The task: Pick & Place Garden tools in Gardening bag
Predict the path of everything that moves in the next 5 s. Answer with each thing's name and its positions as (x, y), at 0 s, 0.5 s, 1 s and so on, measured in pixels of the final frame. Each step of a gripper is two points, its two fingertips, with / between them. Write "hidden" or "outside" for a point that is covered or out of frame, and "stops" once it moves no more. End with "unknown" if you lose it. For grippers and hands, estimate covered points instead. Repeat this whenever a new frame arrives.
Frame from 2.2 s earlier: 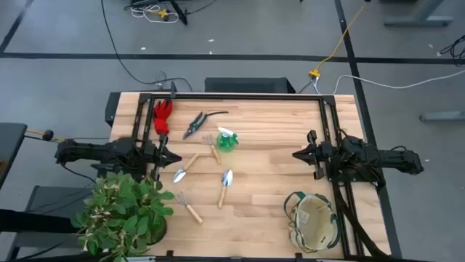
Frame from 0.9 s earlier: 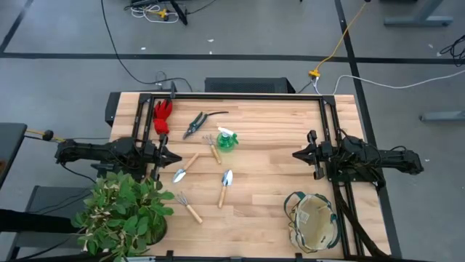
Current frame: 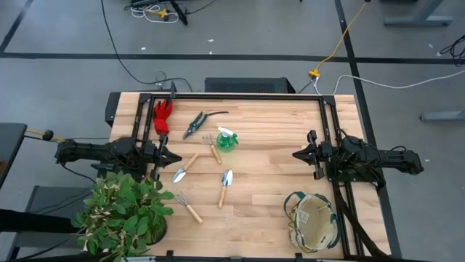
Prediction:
robot's left gripper: (182, 159)/(182, 160) (182, 159)/(182, 160) (182, 159)/(182, 160) (182, 159)/(182, 160) (182, 159)/(182, 160) (182, 158)/(182, 159) (182, 158)/(182, 159) (180, 153)/(179, 153) (167, 140)/(167, 140) (154, 122)/(154, 122) (147, 111)/(147, 111)
robot's right gripper: (292, 155)/(292, 154) (292, 155)/(292, 154) (292, 156)/(292, 154) (292, 155)/(292, 154) (292, 155)/(292, 154) (292, 155)/(292, 154) (293, 155)/(293, 154) (293, 150)/(293, 150) (305, 136)/(305, 136) (313, 120)/(313, 120) (314, 106)/(314, 106)

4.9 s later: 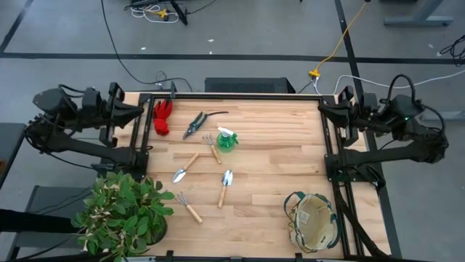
robot's left gripper: (147, 110)/(147, 110) (149, 113)/(149, 113) (164, 114)/(164, 114) (169, 117)/(169, 118) (175, 125)/(175, 126) (182, 119)/(182, 119) (193, 113)/(193, 113) (200, 112)/(200, 112) (205, 114)/(205, 114) stops
robot's right gripper: (315, 108)/(315, 108) (307, 107)/(307, 107) (301, 109)/(301, 109) (297, 111)/(297, 111) stops

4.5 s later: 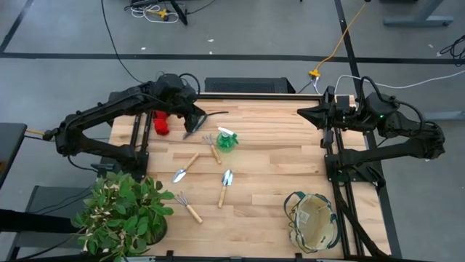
robot's left gripper: (205, 113)/(205, 113) (208, 114)/(208, 114) (212, 118)/(212, 118) (222, 128)/(222, 128) (223, 129)/(223, 129) (223, 130)/(223, 130) (224, 131)/(224, 131) (223, 131)/(223, 131) (220, 132)/(220, 132) (222, 136)/(222, 136) (222, 136)/(222, 136)

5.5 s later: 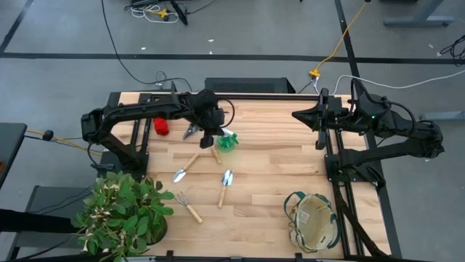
green spray bottle: (227, 140) (227, 140) (227, 140) (227, 141) (229, 142) (230, 142) (234, 143) (238, 145) (243, 146) stops
robot's left gripper: (224, 134)/(224, 134) (226, 127)/(225, 130) (227, 124)/(225, 133) (228, 127)/(226, 137) (228, 130)/(227, 137) (229, 133)/(228, 136) (238, 131)/(238, 134) (242, 135)/(242, 138) stops
robot's right gripper: (291, 115)/(291, 114) (291, 115)/(291, 115) (291, 115)/(291, 114) (291, 115)/(291, 115) (291, 115)/(291, 114) (291, 115)/(291, 114) (291, 115)/(291, 114) (291, 114)/(291, 112) (283, 117)/(285, 108) (281, 118)/(283, 108) (263, 128)/(265, 119)

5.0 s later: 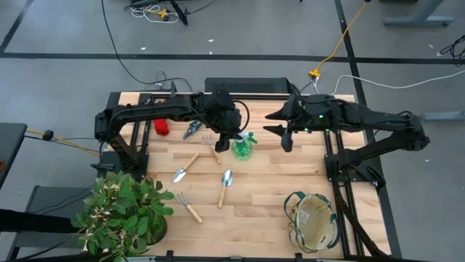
robot's right gripper: (263, 128)/(265, 119) (252, 135)/(254, 126) (248, 136)/(249, 127) (245, 140)/(246, 131) (245, 140)/(246, 131) (245, 138)/(247, 129) (244, 138)/(245, 129) (248, 140)/(248, 131) (247, 142)/(248, 133) stops

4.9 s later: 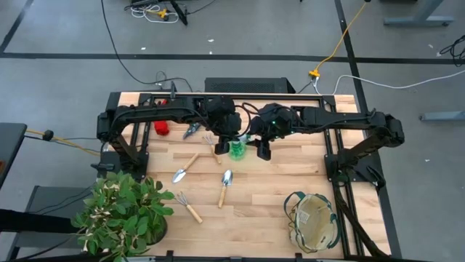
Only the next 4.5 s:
robot's right gripper: (247, 144)/(248, 135) (250, 145)/(250, 136) (251, 142)/(252, 132) (250, 135)/(251, 125) (242, 139)/(243, 130) (240, 140)/(241, 131) (240, 141)/(240, 135) stops

